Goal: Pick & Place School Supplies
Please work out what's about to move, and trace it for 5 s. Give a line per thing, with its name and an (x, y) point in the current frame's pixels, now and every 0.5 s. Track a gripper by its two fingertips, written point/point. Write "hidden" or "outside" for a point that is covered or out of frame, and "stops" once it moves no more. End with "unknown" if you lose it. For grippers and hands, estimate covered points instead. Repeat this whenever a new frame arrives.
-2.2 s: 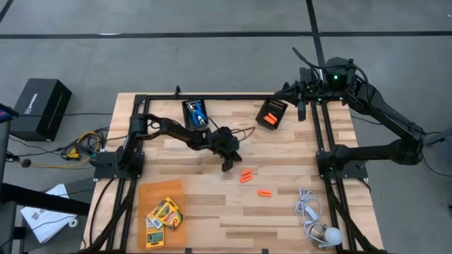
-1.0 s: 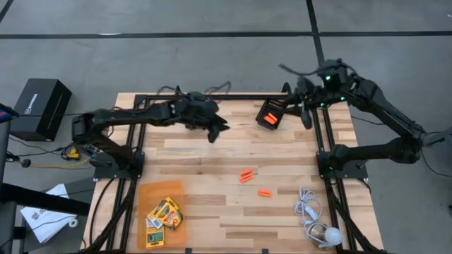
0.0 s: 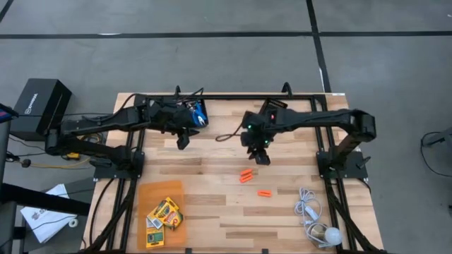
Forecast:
orange pencil cap eraser: (246, 172) (246, 172) (246, 172) (246, 172) (246, 172) (246, 173) (246, 173) (246, 167) (252, 137) (268, 108) (271, 113)
robot's right gripper: (249, 158)/(248, 152) (249, 168)/(247, 163) (249, 170)/(247, 165) (248, 174)/(247, 169) (248, 175)/(247, 169) (248, 176)/(246, 167) (246, 175)/(245, 170) (245, 170)/(245, 170) (252, 139)/(252, 139) (270, 107)/(270, 106) (273, 105)/(276, 102)

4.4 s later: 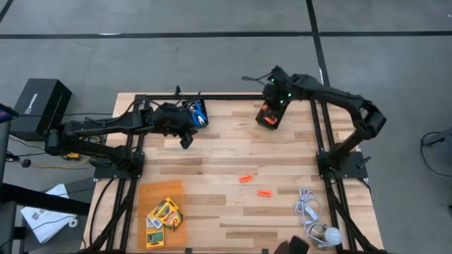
orange pencil cap eraser: (268, 107) (270, 112) (272, 117) stops
robot's left gripper: (194, 127)/(197, 131) (195, 122)/(199, 126) (198, 120)/(201, 124) (202, 117)/(204, 121) (205, 121)/(207, 126) (207, 124)/(208, 126) (208, 116)/(208, 117) (209, 116)/(209, 117) (212, 123)/(212, 123) (219, 131)/(219, 131) (220, 131)/(220, 131)
robot's right gripper: (267, 110)/(267, 109) (274, 105)/(276, 103) (264, 112)/(268, 109) (245, 138)/(247, 134) (241, 175)/(243, 170) (243, 169)/(244, 168) (235, 158)/(236, 157) (244, 162)/(244, 162) (264, 180)/(264, 180) (268, 183)/(268, 183) (266, 193)/(266, 193)

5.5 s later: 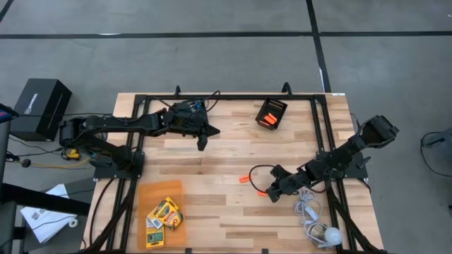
robot's right gripper: (266, 191)/(266, 191) (265, 187)/(265, 187) (265, 191)/(265, 191) (268, 191)/(268, 191) (263, 188)/(263, 188) (264, 191)/(264, 191) (266, 192)/(266, 192) (255, 189)/(255, 189) (269, 196)/(269, 196) (266, 191)/(266, 191) (261, 196)/(261, 196)

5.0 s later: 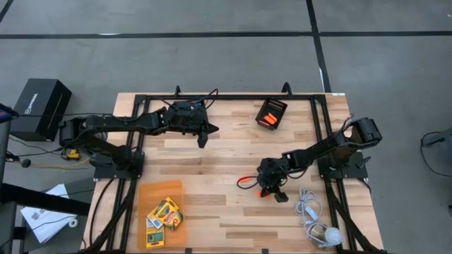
robot's right gripper: (261, 196)/(261, 196) (260, 190)/(260, 190) (261, 185)/(261, 185) (253, 169)/(253, 169) (263, 172)/(263, 169) (263, 195)/(264, 186) (262, 199)/(263, 190) (262, 198)/(263, 190) (262, 191)/(263, 191) (262, 196)/(262, 196) (264, 194)/(264, 194)

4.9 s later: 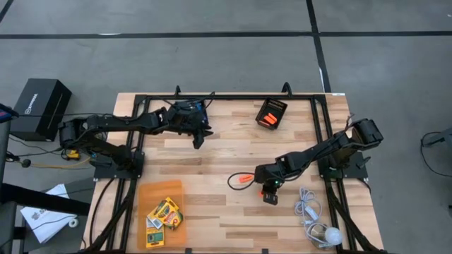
orange pencil cap eraser: (264, 193) (263, 189) (263, 190) (263, 190) (263, 189) (264, 189) (264, 188) (262, 184) stops
robot's right gripper: (263, 194)/(263, 194) (263, 186)/(263, 186) (261, 181)/(261, 181) (258, 189)/(258, 189) (264, 192)/(264, 192) (263, 191)/(263, 191) (265, 192)/(265, 192) (263, 190)/(263, 190) (261, 187)/(261, 187) (264, 186)/(264, 186) (263, 183)/(263, 183)

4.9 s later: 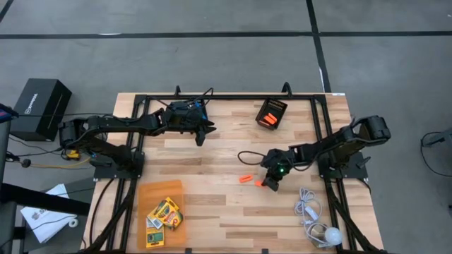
robot's right gripper: (263, 184)/(263, 184) (262, 177)/(262, 177) (262, 173)/(262, 173) (258, 159)/(258, 158) (268, 162)/(273, 155) (259, 172)/(264, 165) (258, 176)/(263, 167) (263, 179)/(267, 168) (261, 183)/(265, 172) (260, 183)/(264, 173) (260, 188)/(263, 177)

